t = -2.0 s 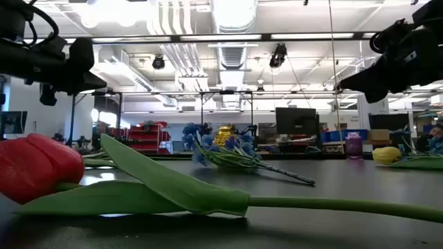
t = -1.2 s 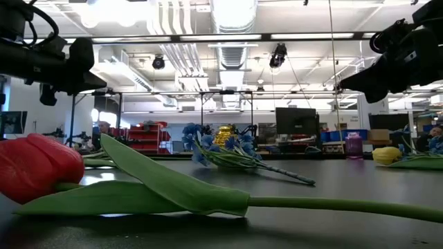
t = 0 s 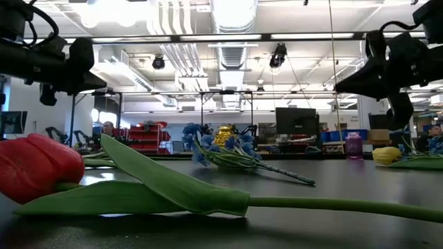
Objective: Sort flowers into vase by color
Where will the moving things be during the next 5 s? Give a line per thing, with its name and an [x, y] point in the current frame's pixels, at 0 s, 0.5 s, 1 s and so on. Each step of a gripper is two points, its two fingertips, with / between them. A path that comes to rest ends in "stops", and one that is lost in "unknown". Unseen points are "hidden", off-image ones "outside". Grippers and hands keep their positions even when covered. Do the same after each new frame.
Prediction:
blue flower bunch: [232, 154] [232, 154] [232, 154] [232, 154] [232, 154] [232, 154] [229, 157] [224, 126] [219, 94] [215, 72] [217, 86]
left gripper: [107, 84]/[107, 86] [107, 84]/[107, 86] [107, 84]/[107, 86] [107, 84]/[107, 86] [107, 84]/[107, 86] [107, 84]/[107, 86] [107, 84]/[107, 86] [107, 84]/[107, 86] [107, 84]/[107, 86] [107, 83]/[107, 85] [104, 69]/[104, 71]
right gripper: [335, 86]/[336, 89] [334, 75]/[334, 77] [333, 72]/[334, 75] [329, 73]/[330, 76] [288, 111]/[291, 113] [233, 138]/[252, 144] [227, 165]/[246, 160] [219, 127]/[233, 125] [212, 90]/[219, 91] [206, 62]/[209, 66] [210, 78]/[213, 82]

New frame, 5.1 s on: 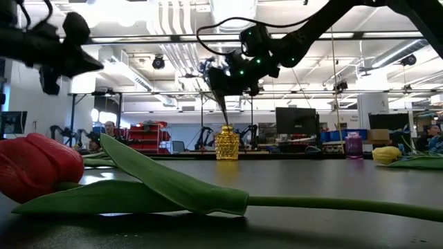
blue flower bunch: [217, 89] [214, 98] stops
blue flower bunch: [425, 146] [425, 146] [425, 146] [423, 146] [420, 147] [412, 147] [379, 148] [347, 148] [332, 129] [328, 99] [324, 68]
yellow tulip: [408, 160] [408, 160] [408, 160] [408, 160] [407, 161] [401, 161] [370, 161] [339, 160] [324, 146] [321, 122] [317, 98]
left gripper: [104, 66]/[103, 68] [87, 30]/[87, 33] [105, 26]/[104, 29] outside outside outside outside outside outside outside outside
right gripper: [211, 81]/[214, 85] [226, 93]/[239, 95] [320, 94]/[336, 92] [369, 113]/[384, 109] [380, 139]/[391, 137] [385, 159]/[395, 159] [374, 159]/[381, 159] [362, 160]/[367, 160] [350, 141]/[354, 141] [336, 109]/[341, 110] [323, 78]/[327, 79]

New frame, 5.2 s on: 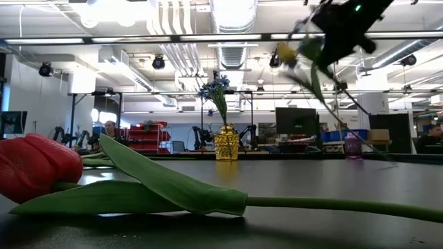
blue flower bunch: [322, 55] [354, 75] [332, 75] [274, 63] [235, 62] [227, 78] [229, 88] [236, 90] stops
yellow tulip: [316, 89] [312, 138] [310, 159] stops
dark purple tulip: [96, 161] [96, 161] [96, 161] [96, 161] [96, 161] [96, 161] [96, 161] [96, 161] [96, 161] [94, 160] [179, 84]
left gripper: outside outside outside outside [129, 57]/[126, 59] [110, 74]/[107, 75] [114, 76]/[111, 78] [93, 100]/[89, 102] [90, 156]/[85, 154] [90, 174]/[88, 172] [190, 76]/[188, 79]
right gripper: [318, 65]/[322, 67] [369, 79]/[373, 79] [347, 78]/[351, 79] [278, 67]/[281, 69] [232, 66]/[235, 69] [223, 78]/[227, 81] [232, 86]/[240, 88] [263, 72]/[273, 76] [269, 35]/[279, 51] [264, 8]/[273, 25] outside

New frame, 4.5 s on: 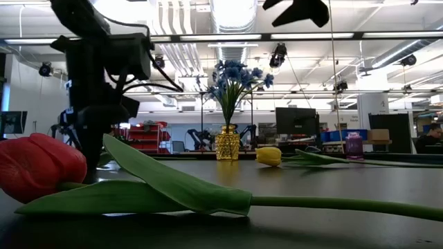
dark purple tulip: [94, 160] [179, 84] [195, 71] [211, 58] [216, 66] [218, 80] [221, 93] [214, 91] [210, 89] stops
dark purple tulip: [119, 156] [119, 156] [119, 156] [119, 156] [119, 156] [119, 156] [119, 156] [119, 156] [119, 156] [118, 156] [123, 147]
left gripper: [90, 174]/[88, 172] [190, 76]/[188, 79] [202, 60]/[199, 62] [213, 43]/[210, 45] [217, 53]/[214, 55] [220, 69]/[217, 71] [222, 86]/[219, 87] [189, 103]/[177, 105] [135, 139]/[125, 137] [116, 160]/[108, 159] [109, 148]/[106, 147]

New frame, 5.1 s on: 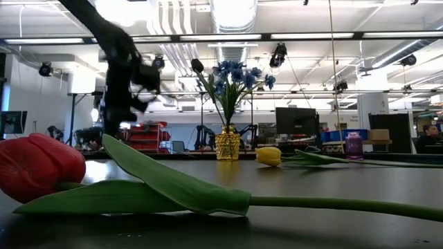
dark purple tulip: [126, 142] [128, 76] [183, 29] [192, 12] [219, 7] [253, 19] [253, 25] [253, 24] [252, 28] [247, 47] [242, 66]
left gripper: [111, 142]/[108, 141] [125, 82]/[121, 84] [151, 33]/[147, 38] [177, 19]/[172, 24] [191, 12]/[185, 18] [189, 15]/[182, 22] outside outside [150, 20]/[147, 37] [144, 35]/[141, 51] [139, 50]/[135, 66]
right gripper: outside outside [244, 0]/[243, 3] [214, 0]/[214, 17] [193, 2]/[194, 20] [188, 10]/[191, 16] [200, 12]/[204, 17] [232, 6]/[236, 9] [256, 4]/[260, 7] [251, 27]/[254, 30] [246, 49]/[249, 52]

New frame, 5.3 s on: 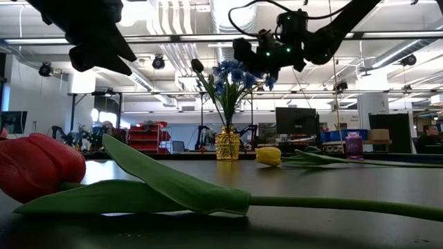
yellow tulip: [311, 159] [311, 159] [311, 159] [311, 159] [313, 160] [323, 131] [336, 77] [339, 59] [340, 64] [341, 74] [341, 86]
left gripper: [136, 59]/[131, 74] [108, 72]/[105, 85] [101, 75]/[102, 87] [107, 70]/[108, 82] [105, 66]/[105, 81] [105, 68]/[106, 83] [120, 66]/[120, 82] [137, 58]/[136, 74] [142, 51]/[140, 68] [145, 44]/[142, 62] [143, 39]/[142, 58]
right gripper: [243, 62]/[246, 66] [240, 65]/[249, 71] [272, 34]/[275, 53] [300, 106]/[305, 111] [290, 163]/[292, 167] [300, 130]/[303, 133] [320, 64]/[324, 66] [332, 42]/[336, 44] [333, 47]/[337, 49] [333, 57]/[337, 60] [332, 71]/[336, 73]

